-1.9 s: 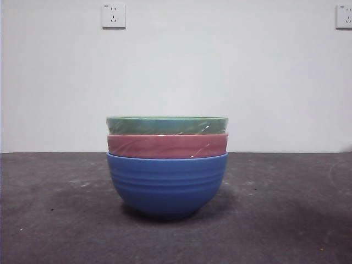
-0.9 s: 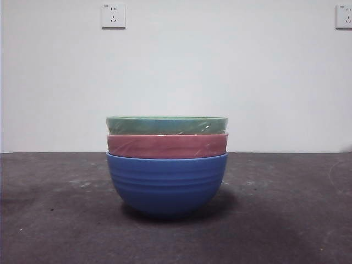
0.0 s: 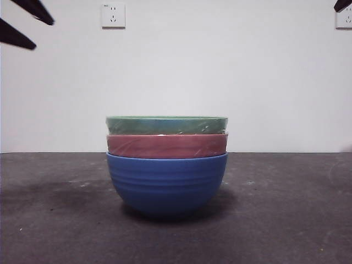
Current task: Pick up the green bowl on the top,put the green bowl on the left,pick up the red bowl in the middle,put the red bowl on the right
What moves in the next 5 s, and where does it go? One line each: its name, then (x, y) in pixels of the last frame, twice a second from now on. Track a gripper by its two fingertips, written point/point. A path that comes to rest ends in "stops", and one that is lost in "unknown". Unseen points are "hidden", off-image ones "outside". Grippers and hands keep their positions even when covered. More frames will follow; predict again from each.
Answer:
green bowl: (167, 148) (167, 148) (167, 148) (167, 140) (107, 86) (60, 110) (52, 167) (52, 180) stops
red bowl: (167, 166) (167, 166) (167, 166) (169, 165) (173, 166) (176, 167) (177, 167) (178, 167) (178, 167) (178, 166) (177, 134)
blue bowl: (167, 184) (167, 184) (167, 184) (169, 183) (173, 184) (176, 185) stops
left gripper: (35, 47)/(53, 23) (103, 77)/(134, 62) (109, 124)/(125, 122) (118, 120)/(123, 119) (67, 59)/(71, 59) (15, 81)/(20, 82) (11, 146)/(17, 146) (6, 85)/(29, 82) outside outside outside
right gripper: (335, 10)/(351, 29) (318, 21)/(342, 39) (320, 22)/(343, 40) (320, 22)/(343, 40) (321, 23)/(344, 41) (322, 25)/(345, 42) (323, 27)/(346, 44) (286, 34)/(314, 53) (231, 100)/(260, 109) (218, 140)/(232, 141) (220, 117)/(226, 118)

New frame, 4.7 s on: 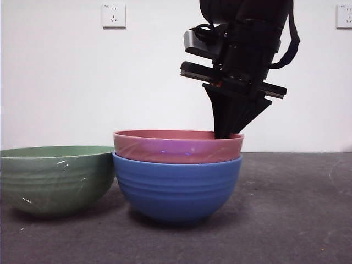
green bowl: (52, 180) (52, 180) (52, 180) (51, 180) (45, 180) stops
red bowl: (178, 166) (179, 115) (310, 74) (287, 162) (278, 178) stops
blue bowl: (178, 186) (176, 185) (175, 184) (173, 185) (165, 185) stops
right gripper: (221, 145)/(227, 145) (219, 100)/(225, 101) outside (326, 148)/(331, 149) (300, 142)/(326, 145) outside outside outside outside outside outside

